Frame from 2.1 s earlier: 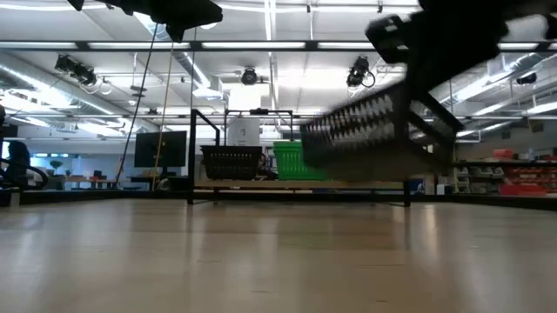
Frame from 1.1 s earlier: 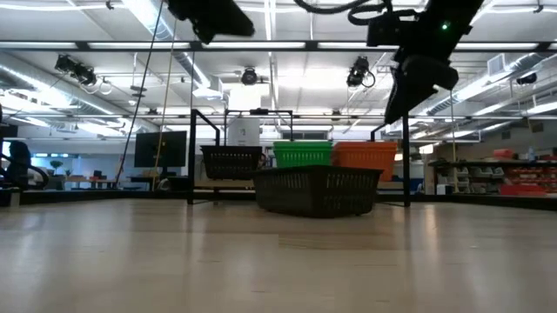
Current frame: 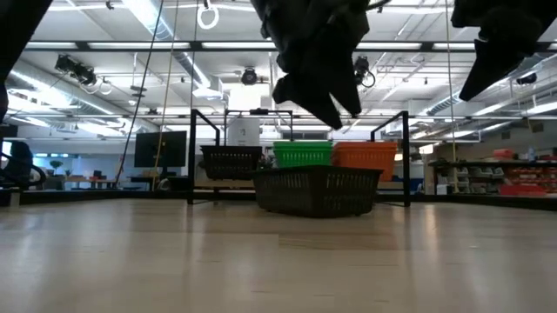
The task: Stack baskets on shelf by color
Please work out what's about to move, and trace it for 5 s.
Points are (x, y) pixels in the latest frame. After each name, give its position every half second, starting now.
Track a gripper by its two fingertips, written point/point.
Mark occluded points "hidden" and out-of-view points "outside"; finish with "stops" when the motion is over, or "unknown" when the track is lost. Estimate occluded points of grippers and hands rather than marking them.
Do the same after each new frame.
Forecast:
black plastic basket: (318, 190) (318, 190) (313, 191) (297, 148) (273, 75) (253, 76) (234, 126) (236, 135) (232, 141) (231, 149) (230, 157)
robot's left gripper: (340, 124)/(356, 110) (342, 164)/(361, 159) (344, 183)/(360, 181) (337, 200)/(338, 200) (299, 71)/(299, 71) (238, 71)/(238, 71) (229, 127)/(229, 127) (234, 137)/(234, 137) (229, 140)/(228, 140) (230, 140)/(229, 140) (225, 136)/(224, 134)
robot's right gripper: (462, 98)/(463, 99) (462, 96)/(462, 97) (463, 91)/(463, 94) (467, 100)/(467, 102) (479, 113)/(478, 115) (432, 76)/(431, 80) (419, 64)/(418, 69) stops

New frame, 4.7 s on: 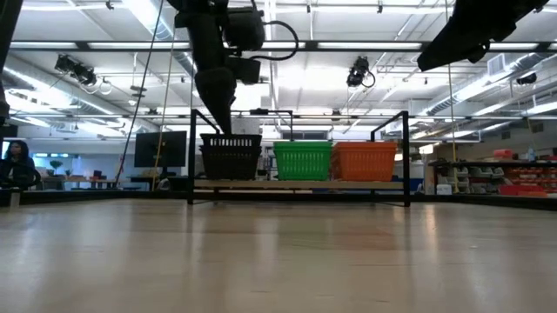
robot's left gripper: (230, 134)/(229, 134) (226, 152)/(225, 151) (234, 162)/(231, 164) (233, 163)/(232, 163) (237, 162)/(237, 162) (235, 162)/(234, 163) (241, 149)/(240, 151) (286, 108)/(286, 108) (294, 144)/(294, 147) (287, 148)/(286, 151) (288, 146)/(287, 149)

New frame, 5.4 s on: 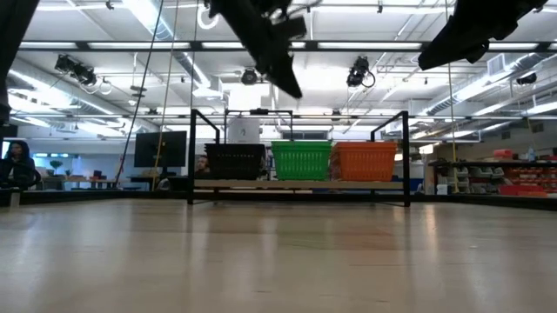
robot's left gripper: (298, 99)/(300, 100) (316, 72)/(318, 67) (253, 44)/(253, 44) (184, 39)/(184, 39) (162, 61)/(162, 60) (151, 67)/(151, 66) (148, 55)/(148, 55) (149, 68)/(147, 67) (149, 61)/(147, 60) stops
robot's right gripper: (421, 63)/(419, 68) (415, 74)/(414, 79) (374, 48)/(374, 52) (403, 54)/(403, 55) (420, 78)/(420, 79) (434, 81)/(433, 81) (437, 71)/(436, 71) (435, 79)/(434, 79) stops

